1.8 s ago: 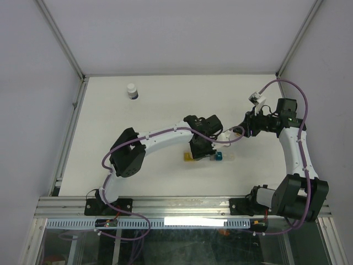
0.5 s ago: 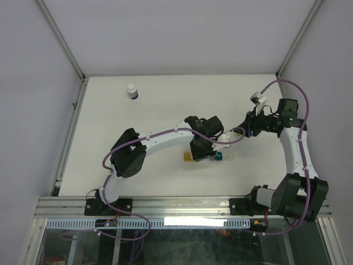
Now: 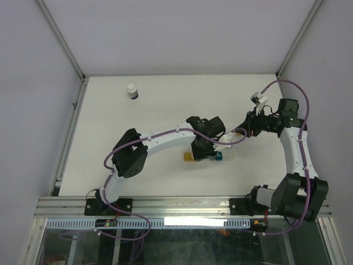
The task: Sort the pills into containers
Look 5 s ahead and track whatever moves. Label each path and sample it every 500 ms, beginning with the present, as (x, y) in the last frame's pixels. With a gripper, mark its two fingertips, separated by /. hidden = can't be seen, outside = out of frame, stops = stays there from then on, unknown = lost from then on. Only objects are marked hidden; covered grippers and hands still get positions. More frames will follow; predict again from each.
robot's left gripper: (197, 152)/(199, 161) (197, 153)/(199, 162) (197, 153)/(199, 162) (196, 153)/(198, 162) (196, 152)/(198, 161) (196, 152)/(198, 161) (195, 153)/(197, 162) (195, 152)/(197, 161) (195, 153)/(197, 162) (198, 154)/(200, 164) (201, 160)/(203, 171)

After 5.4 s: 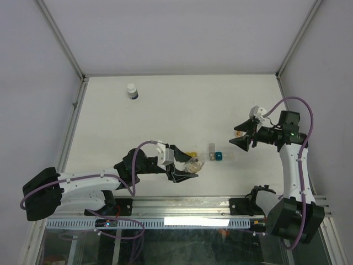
orange bottle cap: (238, 133) (238, 133) (238, 133) (238, 133) (238, 133) (238, 133) (238, 133) (238, 133) (235, 134) (216, 144) (207, 154)
robot's left gripper: (198, 162)/(198, 174) (195, 162)/(195, 174) (198, 165)/(199, 176) (197, 164)/(198, 175) (195, 164)/(196, 175) (194, 165)/(196, 175) (194, 165)/(195, 175) (192, 165)/(193, 176) (191, 166)/(192, 178) (194, 164)/(194, 174) (198, 163)/(197, 173)
robot's right gripper: (229, 140)/(234, 128) (232, 143)/(234, 129) (240, 146)/(240, 131) (242, 139)/(241, 125) (240, 139)/(238, 125) (239, 138)/(238, 128) (238, 139)/(237, 131) (238, 139)/(238, 132) (237, 136)/(237, 129) (212, 154)/(211, 145) (206, 161)/(203, 153)

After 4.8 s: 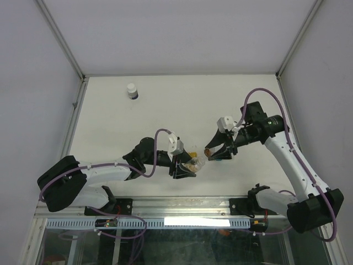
clear pill bottle: (195, 164) (195, 163) (195, 165) (195, 164) (195, 156) (195, 143) (196, 141) (197, 140) (198, 145) (197, 150) (197, 152)
orange bottle cap: (208, 152) (204, 158) (203, 159) (202, 158) (202, 149) (200, 135) (201, 133) (203, 133) (204, 139) (204, 144) (204, 145)
robot's left gripper: (196, 164)/(196, 174) (199, 164)/(198, 173) (198, 166)/(197, 175) (198, 165)/(197, 175) (197, 154)/(199, 164) (196, 141)/(200, 149) (197, 139)/(202, 148) (200, 136)/(204, 145) (201, 144)/(202, 154) (201, 151)/(202, 161) (201, 150)/(202, 160)
robot's right gripper: (208, 158)/(205, 150) (204, 163)/(201, 155) (203, 165)/(200, 157) (203, 165)/(200, 156) (202, 155)/(201, 147) (198, 139)/(200, 134) (200, 137)/(202, 132) (203, 140)/(207, 128) (213, 145)/(213, 122) (207, 153)/(203, 132) (205, 154)/(202, 140)

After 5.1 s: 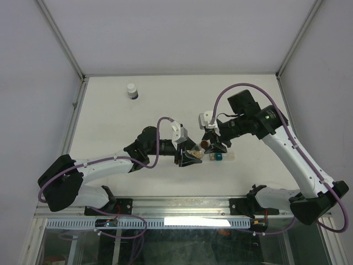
clear pill bottle: (197, 152) (197, 152) (197, 153) (197, 155) (196, 157) (194, 149) (194, 132) (193, 142) (196, 159) stops
orange bottle cap: (204, 145) (204, 145) (205, 145) (205, 147) (203, 149) (199, 141) (198, 125) (198, 136) (202, 154) stops
robot's left gripper: (201, 150)/(202, 160) (202, 151)/(202, 161) (202, 152)/(202, 162) (202, 153)/(201, 163) (201, 157)/(200, 167) (195, 147)/(198, 156) (194, 132)/(199, 139) (195, 141)/(199, 150) (199, 158)/(198, 168) stops
robot's right gripper: (204, 152)/(202, 141) (205, 148)/(204, 139) (205, 149)/(203, 140) (205, 153)/(203, 144) (204, 157)/(201, 149) (198, 148)/(198, 141) (196, 137)/(202, 129) (213, 143)/(215, 124) (209, 161)/(201, 141) (205, 163)/(199, 149) (204, 161)/(199, 152)

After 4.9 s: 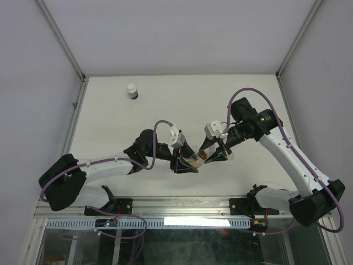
clear pill bottle: (196, 160) (196, 156) (195, 143) (197, 131) (195, 149) (197, 158) (197, 159) (196, 155) (196, 134) (194, 147) (197, 157)
orange bottle cap: (202, 155) (202, 150) (199, 137) (199, 125) (197, 144) (202, 153) (202, 153) (201, 148) (199, 129) (197, 142) (201, 152)
robot's left gripper: (200, 160)/(198, 169) (200, 157)/(199, 167) (196, 141)/(201, 149) (196, 130)/(202, 138) (199, 151)/(199, 161) (202, 160)/(200, 170) (203, 160)/(200, 170) (201, 155)/(200, 165) (196, 134)/(201, 142) (193, 142)/(197, 152) (200, 160)/(199, 170)
robot's right gripper: (204, 162)/(199, 152) (203, 159)/(200, 151) (199, 142)/(201, 136) (206, 150)/(209, 133) (215, 164)/(210, 139) (205, 161)/(198, 144) (203, 160)/(199, 149) (200, 155)/(199, 147) (197, 138)/(202, 130) (210, 158)/(210, 136) (207, 165)/(200, 145)

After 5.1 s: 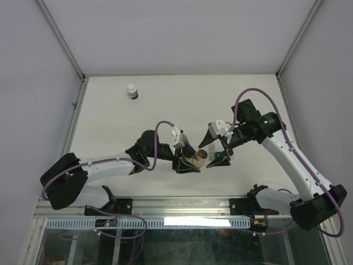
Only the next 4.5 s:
clear pill bottle: (197, 159) (198, 158) (197, 150) (199, 142) (200, 153) (203, 162) (204, 161) (203, 152) (201, 137) (199, 139)
orange bottle cap: (202, 154) (202, 152) (201, 143) (203, 136) (205, 148) (209, 158) (209, 156) (208, 145) (205, 130) (202, 133)
robot's left gripper: (202, 160)/(201, 170) (202, 161)/(201, 170) (198, 147)/(203, 156) (198, 136)/(204, 145) (203, 156)/(204, 167) (209, 162)/(207, 172) (208, 161)/(207, 172) (206, 150)/(207, 160) (204, 129)/(210, 137) (200, 139)/(203, 148)
robot's right gripper: (206, 166)/(199, 148) (202, 162)/(199, 153) (199, 148)/(199, 141) (204, 148)/(207, 132) (215, 166)/(210, 141) (210, 168)/(202, 150) (208, 165)/(204, 154) (204, 153)/(203, 144) (205, 135)/(211, 125) (214, 146)/(215, 126)

